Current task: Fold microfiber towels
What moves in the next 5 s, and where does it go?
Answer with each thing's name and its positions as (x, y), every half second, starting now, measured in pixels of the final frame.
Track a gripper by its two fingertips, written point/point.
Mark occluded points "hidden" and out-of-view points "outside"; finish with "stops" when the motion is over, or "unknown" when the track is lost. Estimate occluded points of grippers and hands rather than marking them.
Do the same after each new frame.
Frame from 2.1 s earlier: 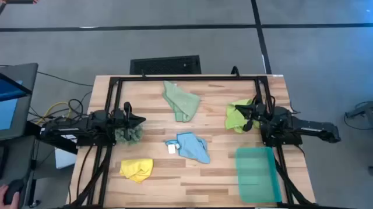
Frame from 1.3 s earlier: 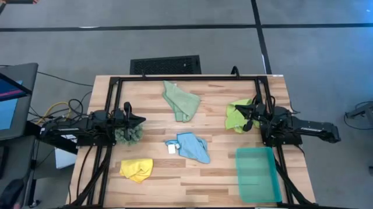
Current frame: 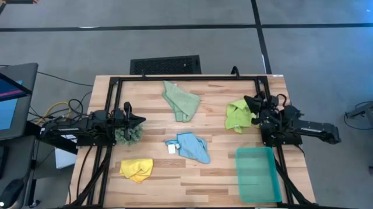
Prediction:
robot's right gripper: (244, 97)/(244, 96) (227, 107)/(227, 105) (211, 131)/(212, 125) (187, 139)/(186, 132) (178, 137)/(177, 132) (177, 137)/(175, 133) (178, 141)/(177, 137) (180, 144)/(178, 140) (180, 146)/(178, 142) (176, 138)/(176, 138) (182, 124)/(182, 123)

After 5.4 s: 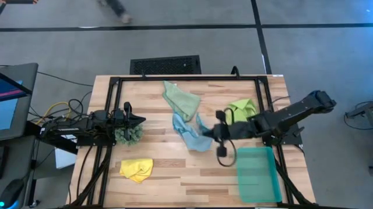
blue microfiber towel: (192, 134) (201, 140) (203, 142) (206, 146) (205, 147) (204, 148) (203, 149) (203, 149) (202, 149) (199, 146) (193, 146)
robot's left gripper: (146, 119)/(146, 119) (146, 119)/(146, 119) (146, 120)/(146, 120) (179, 136)/(179, 136) (205, 154)/(201, 159) (193, 159)/(190, 164) (178, 163)/(176, 166) (170, 144)/(168, 147) (171, 147)/(171, 147) (170, 136)/(170, 136) (147, 128)/(147, 128)
robot's right gripper: (203, 136)/(203, 135) (217, 164)/(217, 163) (216, 160)/(216, 160) (222, 175)/(222, 175) (223, 176)/(223, 176) (223, 176)/(223, 176) (223, 175)/(222, 174) (222, 175)/(222, 174) (222, 175)/(222, 174) (216, 154)/(216, 154) (241, 155)/(241, 154)

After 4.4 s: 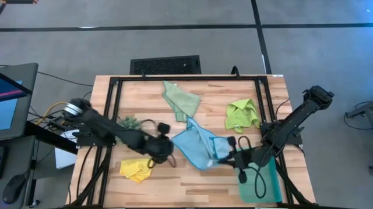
blue microfiber towel: (201, 146) (193, 146) (191, 147) (176, 110) (185, 127) (190, 144) (191, 153) (190, 146) (189, 143) (193, 150) (197, 140)
robot's left gripper: (171, 141)/(171, 141) (151, 130)/(151, 130) (141, 116)/(141, 116) (135, 88)/(135, 88) (152, 123)/(152, 123) (152, 162)/(152, 163) (149, 166)/(149, 166) (157, 146)/(157, 146) (158, 133)/(158, 133) (155, 145)/(155, 145) (156, 111)/(156, 111)
robot's right gripper: (217, 162)/(217, 162) (234, 148)/(234, 147) (229, 140)/(229, 140) (220, 96)/(221, 95) (218, 117)/(218, 116) (222, 168)/(222, 168) (226, 183)/(226, 182) (222, 144)/(222, 143) (222, 134)/(222, 134) (228, 149)/(228, 148) (229, 114)/(229, 114)

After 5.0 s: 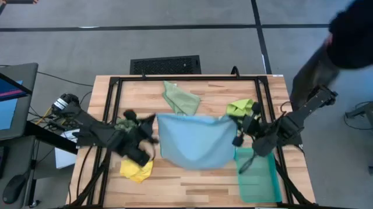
blue microfiber towel: (197, 140) (201, 111) (194, 145) (194, 148) (194, 150) stops
robot's left gripper: (156, 111)/(156, 111) (172, 100)/(172, 100) (163, 97)/(164, 100) (165, 126)/(166, 133) (176, 171)/(175, 178) (171, 185)/(169, 193) (174, 190)/(174, 198) (167, 191)/(168, 196) (168, 177)/(170, 185) (166, 177)/(167, 185) (162, 175)/(162, 180)
robot's right gripper: (229, 114)/(229, 114) (222, 123)/(222, 123) (186, 168)/(186, 167) (173, 170)/(172, 168) (184, 171)/(182, 162) (211, 184)/(206, 177) (218, 190)/(215, 184) (222, 196)/(219, 190) (222, 195)/(220, 190) (222, 191)/(219, 185) (221, 187)/(219, 180)

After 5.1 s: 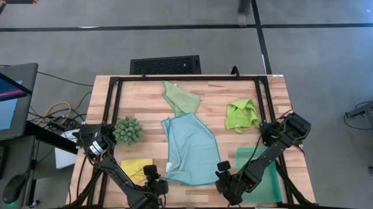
blue microfiber towel: (193, 152) (193, 152) (193, 152) (193, 152) (189, 153) (189, 157) (189, 161) (189, 166) (193, 147) (197, 128) (198, 132)
robot's left gripper: (160, 175)/(161, 181) (167, 184)/(168, 195) (166, 182)/(167, 192) (168, 183)/(168, 185) (159, 177)/(159, 177) (158, 177)/(158, 177) (158, 177)/(158, 177) (165, 187)/(165, 187) (167, 160)/(167, 160) (177, 102)/(177, 102) (173, 146)/(173, 146)
robot's right gripper: (221, 187)/(219, 181) (221, 188)/(218, 182) (221, 188)/(219, 182) (221, 188)/(219, 182) (221, 189)/(219, 181) (218, 189)/(216, 182) (218, 182)/(217, 180) (224, 183)/(223, 182) (232, 163)/(232, 163) (227, 100)/(227, 99) (221, 158)/(221, 158)

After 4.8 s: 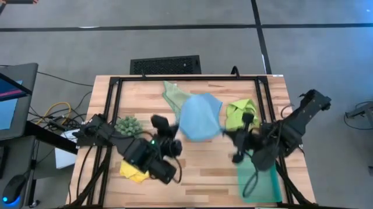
blue microfiber towel: (200, 116) (195, 157) (192, 171) (202, 165) (197, 130) (194, 126) (192, 159) stops
robot's left gripper: (178, 124)/(178, 124) (169, 182)/(169, 182) (172, 185)/(172, 185) (174, 163)/(174, 163) (169, 98)/(169, 98) (169, 134)/(169, 134) (158, 177)/(158, 177) (163, 162)/(163, 162) (165, 147)/(165, 147) (166, 144)/(166, 144) (165, 139)/(165, 139)
robot's right gripper: (222, 132)/(222, 132) (222, 185)/(222, 185) (221, 186)/(221, 186) (231, 156)/(231, 155) (225, 102)/(226, 102) (223, 133)/(223, 133) (223, 196)/(223, 196) (220, 168)/(220, 168) (224, 158)/(224, 158) (223, 153)/(223, 153) (223, 151)/(223, 151)

